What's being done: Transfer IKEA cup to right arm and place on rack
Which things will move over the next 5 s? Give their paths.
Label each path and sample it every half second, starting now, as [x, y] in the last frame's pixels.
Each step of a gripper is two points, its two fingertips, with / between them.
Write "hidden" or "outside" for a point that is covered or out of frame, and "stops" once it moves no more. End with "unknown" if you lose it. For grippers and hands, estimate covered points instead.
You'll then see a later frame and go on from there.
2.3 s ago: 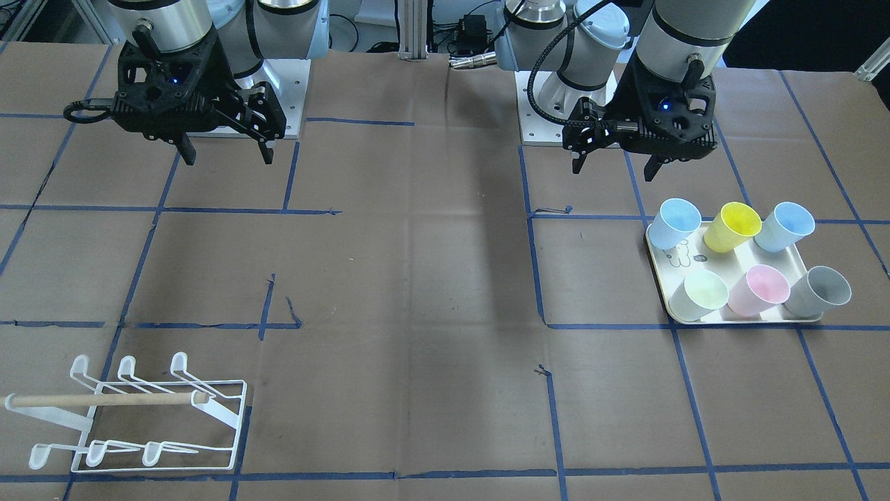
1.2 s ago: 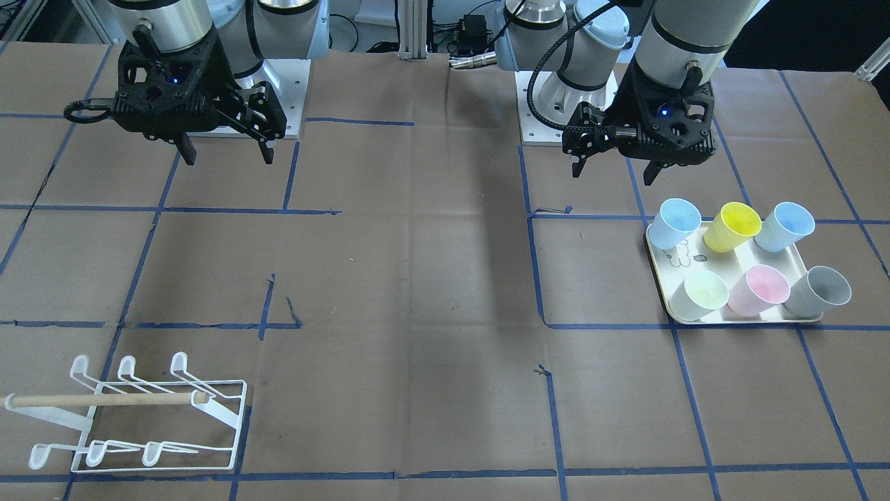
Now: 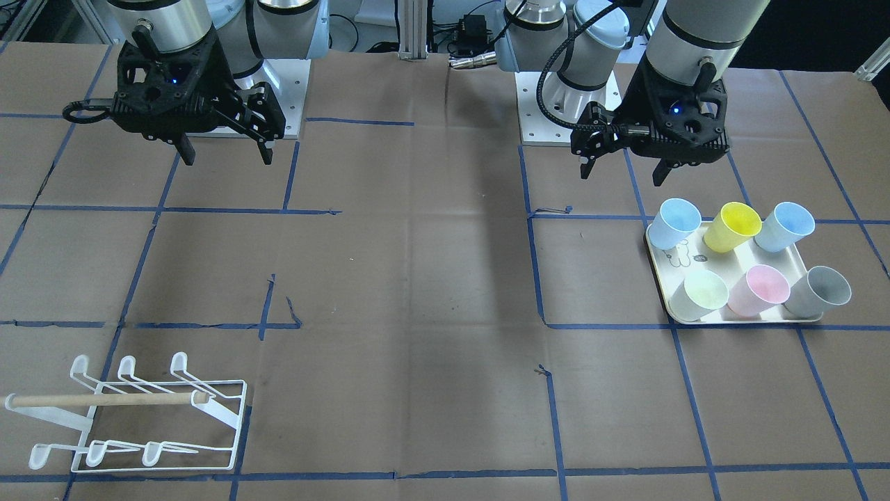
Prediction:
white cup: [699, 295] [699, 295] [699, 295] [699, 295] [699, 295] [699, 295] [699, 295] [699, 295] [717, 286] [723, 284] [691, 306]
robot's left gripper: [651, 182]/[586, 176] [675, 190]/[610, 184] [748, 215]/[685, 207] [758, 248]/[702, 241] [726, 276]/[676, 271] [709, 280]/[661, 277] [700, 284]/[666, 282] [692, 288]/[680, 288] [709, 281]/[708, 281] [736, 247]/[735, 247] [692, 262]/[690, 262]
robot's right gripper: [266, 158]/[196, 159] [265, 157]/[194, 158] [268, 158]/[199, 156] [278, 176]/[214, 168] [308, 182]/[254, 180] [345, 175]/[318, 171] [347, 203]/[329, 202] [356, 209]/[347, 205] [371, 205]/[362, 198] [372, 202]/[363, 199] [368, 188]/[360, 196]

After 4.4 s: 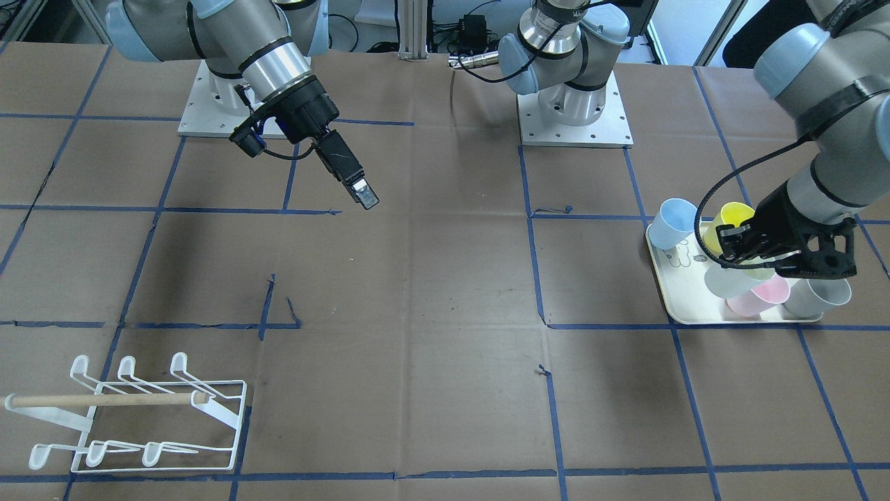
white cup: [733, 277] [701, 299] [669, 321] [628, 337] [512, 295] [472, 275] [436, 256] [422, 248] stops
robot's left gripper: [732, 253]/[731, 253] [712, 253]/[711, 253] [659, 287]/[657, 286] [608, 300]/[607, 298] [507, 265]/[505, 264] [451, 235]/[450, 234] [430, 225]/[429, 223] [423, 219]/[422, 217] stops
robot's right gripper: [372, 203]/[363, 198] [370, 193]/[361, 197] [363, 181]/[356, 194] [345, 187]/[340, 200] [346, 192]/[340, 204] [347, 196]/[341, 207] [350, 205]/[344, 213] [356, 200]/[354, 207] [372, 222]/[375, 223] [403, 248]/[403, 244] [409, 262]/[408, 255]

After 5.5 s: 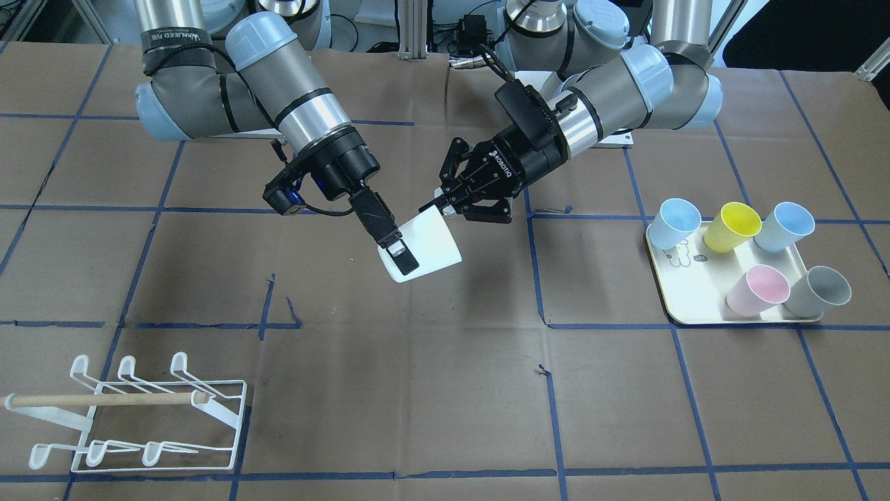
white cup: [420, 246] [420, 246] [414, 250] [389, 263] [364, 277] [316, 303] [229, 354] [166, 400] [117, 443] [107, 457] [124, 451]
robot's left gripper: [422, 218]/[421, 217] [422, 218]/[421, 217] [423, 220]/[420, 216] [449, 236]/[422, 195] [546, 274]/[495, 224] [635, 303]/[571, 277] [672, 279]/[608, 272] [665, 220]/[602, 223] [666, 201]/[601, 206] [693, 177]/[633, 185] [708, 150]/[654, 152]
robot's right gripper: [409, 266]/[408, 259] [412, 267]/[411, 262] [412, 266]/[411, 261] [411, 268]/[410, 263] [394, 282]/[393, 278] [316, 317]/[305, 319] [238, 358]/[202, 364] [143, 433]/[85, 439] [114, 476]/[50, 483] [136, 476]/[77, 483] [149, 467]/[93, 474]

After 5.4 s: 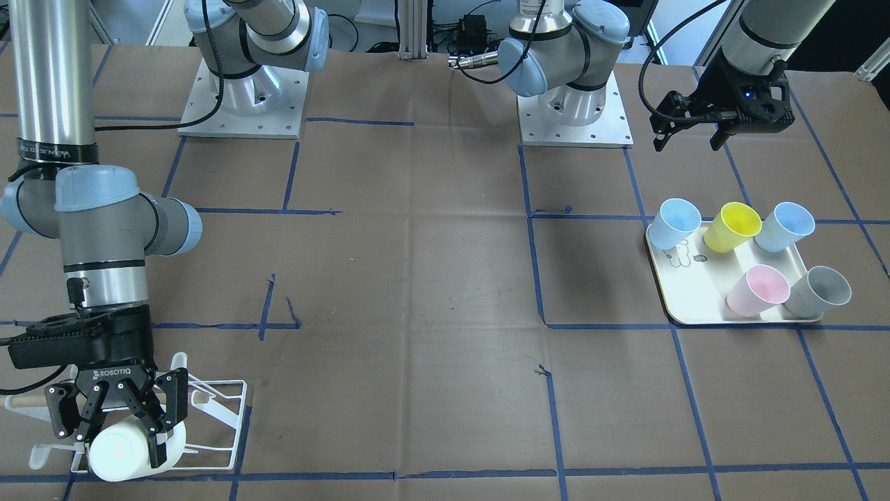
white cup: [136, 447] [158, 453] [168, 456] stops
light blue cup: [674, 224] [674, 224] [674, 224] [674, 224] [678, 224] [692, 225] [707, 225] [716, 238] [714, 277] [711, 316] [617, 298]
robot's left gripper: [711, 151]/[660, 151] [718, 182]/[669, 182] [707, 214]/[661, 214] [685, 219]/[642, 219] [681, 219]/[640, 220] [665, 222]/[654, 222] [677, 221]/[676, 221] [720, 213]/[719, 213] [728, 229]/[727, 229] [701, 282]/[700, 281] [605, 309]/[603, 308]
robot's right gripper: [156, 461]/[101, 468] [164, 453]/[87, 461] [157, 440]/[76, 449] [191, 377]/[100, 393] [225, 303]/[163, 317] [266, 261]/[246, 274] [284, 246]/[281, 260] [292, 255]/[290, 267] [297, 269]/[295, 278] [295, 265]/[296, 275] [310, 257]/[316, 266]

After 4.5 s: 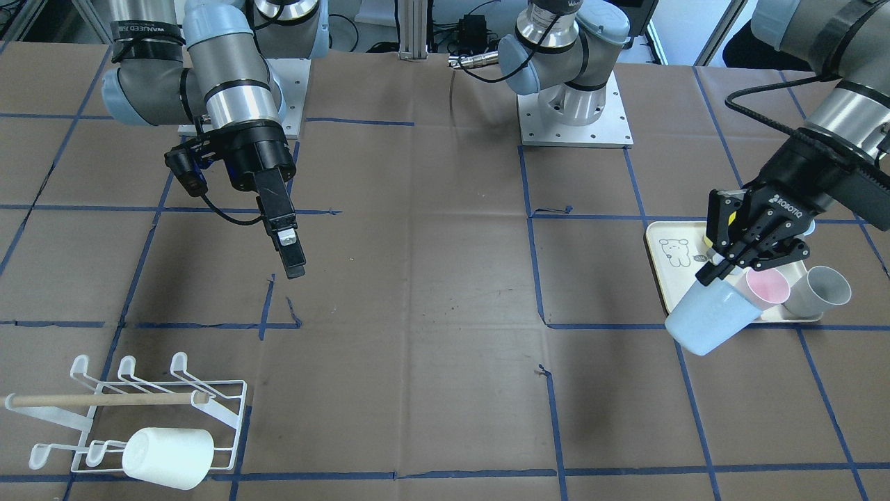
light blue cup: [712, 316] [618, 298] [524, 281] [462, 263] [451, 258] [439, 253] stops
robot's left gripper: [701, 282]/[700, 281] [606, 309]/[604, 308] [489, 262]/[487, 261] [464, 233]/[463, 232] [460, 231]/[459, 230] [441, 224]/[440, 223] stops
robot's right gripper: [295, 265]/[296, 275] [310, 257]/[316, 266] [329, 248]/[337, 256] [334, 247]/[342, 254] [340, 254]/[347, 256] [371, 249]/[373, 249] [394, 245]/[392, 244] [406, 249]/[402, 247] [417, 263]/[411, 260] [421, 270]/[414, 265] [427, 269]/[419, 264]

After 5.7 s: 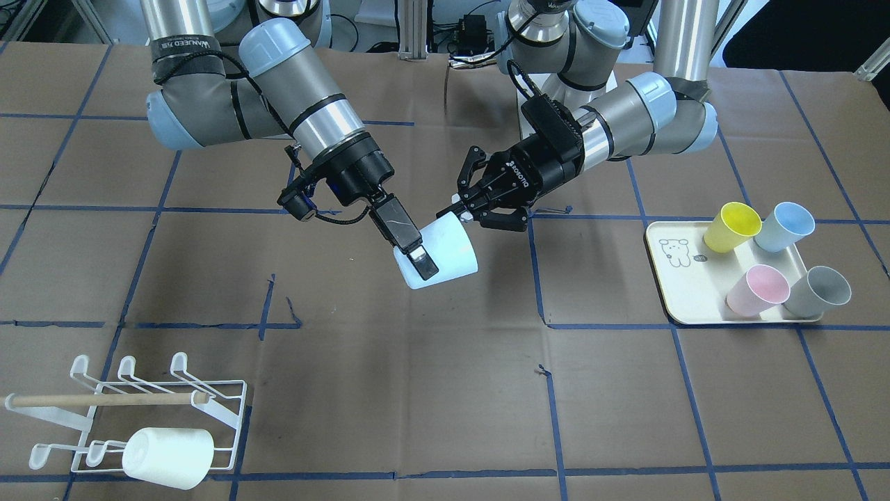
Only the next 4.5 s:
light blue cup: [437, 252] [437, 252] [437, 250] [410, 268] [316, 318] [198, 366] [80, 413] [0, 449] [6, 455] [19, 456]
robot's left gripper: [438, 223]/[437, 221] [443, 229]/[434, 215] [481, 254]/[445, 199] [573, 299]/[522, 252] [636, 349]/[579, 323] [611, 341]/[549, 337] [620, 248]/[555, 244] [639, 211]/[576, 208] [652, 209]/[589, 209] [652, 209]/[589, 211]
robot's right gripper: [430, 271]/[423, 267] [430, 272]/[424, 268] [430, 270]/[424, 266] [408, 287]/[404, 284] [316, 335]/[308, 335] [197, 375]/[168, 380] [44, 449]/outside outside outside [11, 475]/outside

